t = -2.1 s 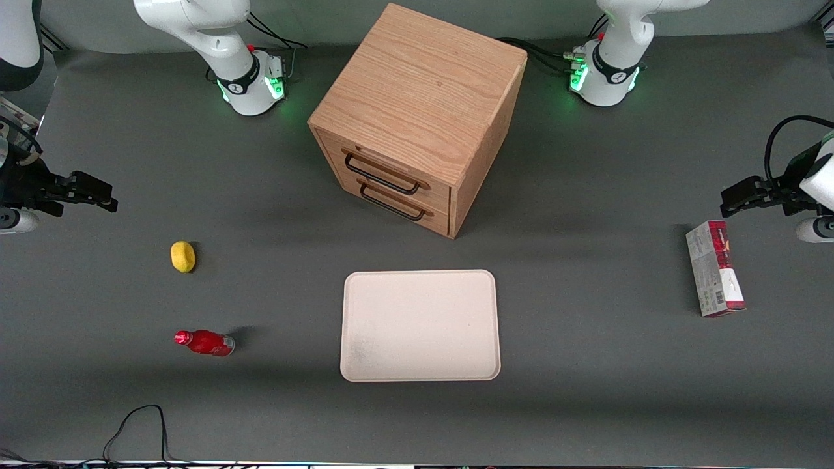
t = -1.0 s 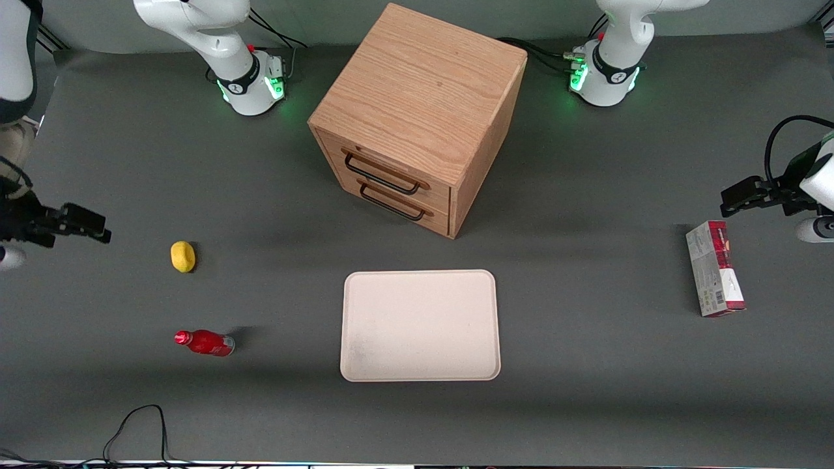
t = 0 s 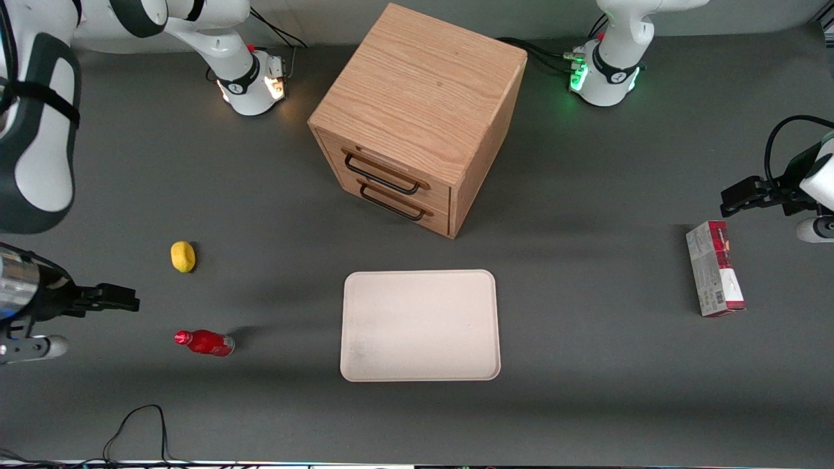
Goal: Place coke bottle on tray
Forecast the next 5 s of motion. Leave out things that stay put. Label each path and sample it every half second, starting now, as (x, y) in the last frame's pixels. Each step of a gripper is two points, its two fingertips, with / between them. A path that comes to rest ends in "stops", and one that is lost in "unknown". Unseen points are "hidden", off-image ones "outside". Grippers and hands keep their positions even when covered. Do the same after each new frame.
red coke bottle: (206, 343) (206, 343) (206, 343) (206, 343) (206, 343) (206, 343) (203, 341) (176, 325) (126, 293) (126, 272) (236, 269)
gripper: (90, 312)/(139, 307) (135, 340)/(179, 335) (161, 349)/(201, 344) (173, 346)/(211, 341) (169, 345)/(208, 341) (177, 343)/(205, 340) (184, 342)/(198, 341) (145, 326)/(160, 323) (80, 286)/(98, 282) (80, 266)/(100, 260) (211, 261)/(230, 251)

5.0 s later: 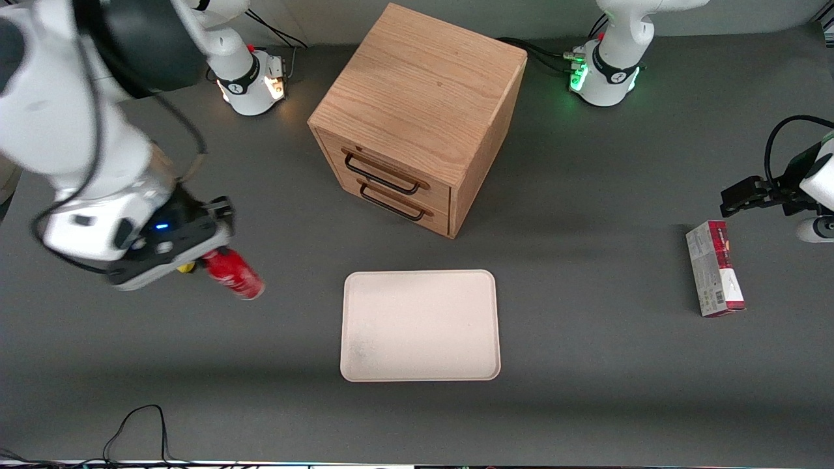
red coke bottle: (229, 270) (307, 260) (335, 295) (356, 335) (362, 341) stops
gripper: (200, 263)/(219, 253) (289, 246)/(305, 234) (321, 291)/(334, 280) (342, 332)/(354, 323) (350, 337)/(361, 328) (339, 344)/(369, 319) (313, 330)/(350, 300) (225, 283)/(274, 258) (114, 269)/(169, 255) (66, 248)/(119, 240) (61, 236)/(114, 230)

